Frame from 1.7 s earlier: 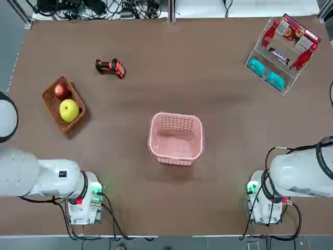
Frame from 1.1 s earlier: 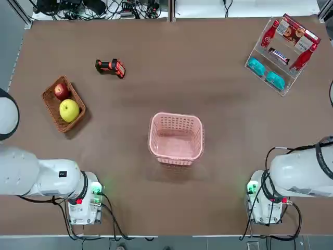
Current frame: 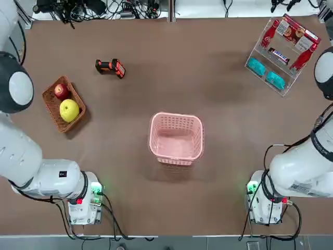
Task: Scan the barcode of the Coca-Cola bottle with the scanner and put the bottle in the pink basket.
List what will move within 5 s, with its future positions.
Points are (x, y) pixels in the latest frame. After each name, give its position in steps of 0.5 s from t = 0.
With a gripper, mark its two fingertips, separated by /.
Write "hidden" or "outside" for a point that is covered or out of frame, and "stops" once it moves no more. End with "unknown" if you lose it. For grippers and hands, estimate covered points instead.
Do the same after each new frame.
black and orange barcode scanner: (112, 68) (112, 68) (112, 68) (112, 68) (112, 68) (112, 68) (112, 68) (112, 68) (112, 68) (114, 62) (121, 48)
red Coca-Cola bottle: (269, 35) (269, 35) (269, 35) (269, 35) (269, 35) (269, 35) (269, 35) (268, 34) (271, 30) (256, 29) (241, 31)
left gripper: (74, 29)/(71, 24) (86, 40)/(84, 35) (98, 50)/(96, 46) (101, 61)/(100, 56) (100, 67)/(100, 61) (100, 69)/(100, 63) (101, 70)/(102, 63) (102, 72)/(105, 64) (105, 71)/(107, 64) (107, 65)/(109, 59) (114, 51)/(116, 46)
right gripper: (272, 12)/(288, 11) (270, 17)/(285, 16) (269, 22)/(282, 21) (270, 25)/(280, 24) (271, 26)/(279, 25) (271, 27)/(278, 26) (271, 25)/(278, 25) (271, 23)/(277, 23) (273, 19)/(280, 19) (259, 15)/(266, 16) (244, 16)/(251, 18)

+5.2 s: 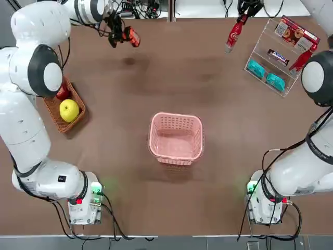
black and orange barcode scanner: (126, 36) (140, 34) (149, 31) (154, 30) (156, 30) (156, 30) (156, 29) (155, 29) (155, 29) (147, 36) (133, 47)
red Coca-Cola bottle: (235, 34) (206, 35) (189, 39) (182, 41) (179, 41) (179, 40) (180, 37) (183, 41) (190, 50) (187, 70) (179, 99)
left gripper: (119, 41)/(121, 35) (133, 39)/(135, 34) (142, 36)/(143, 31) (147, 36)/(148, 31) (149, 36)/(149, 30) (149, 35)/(149, 30) (149, 35)/(149, 30) (149, 35)/(149, 30) (148, 35)/(149, 30) (140, 41)/(141, 35) (127, 50)/(128, 45)
right gripper: (238, 19)/(245, 22) (210, 22)/(216, 26) (194, 28)/(199, 32) (187, 30)/(192, 35) (184, 30)/(189, 35) (184, 29)/(189, 34) (185, 26)/(189, 31) (188, 28)/(193, 33) (194, 35)/(200, 39) (189, 55)/(196, 58) (178, 85)/(185, 87)

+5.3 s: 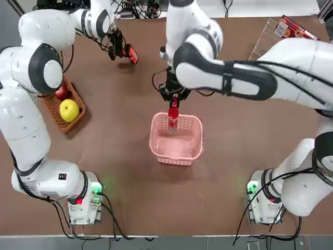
black and orange barcode scanner: (125, 53) (122, 62) (119, 64) stops
red Coca-Cola bottle: (173, 116) (172, 121) (172, 132) stops
left gripper: (119, 56)/(121, 51) (115, 65)/(118, 60) (112, 67)/(115, 61) (111, 67)/(114, 61) (110, 68)/(114, 59) (98, 59)/(102, 50) (80, 43)/(81, 35) (62, 26)/(61, 21) outside outside outside
right gripper: (171, 103)/(178, 104) (170, 111)/(176, 112) (169, 123)/(176, 124) (167, 117)/(181, 116) (177, 80)/(195, 82) (205, 47)/(224, 49) (239, 26)/(257, 28) (273, 6)/(291, 7) outside outside outside

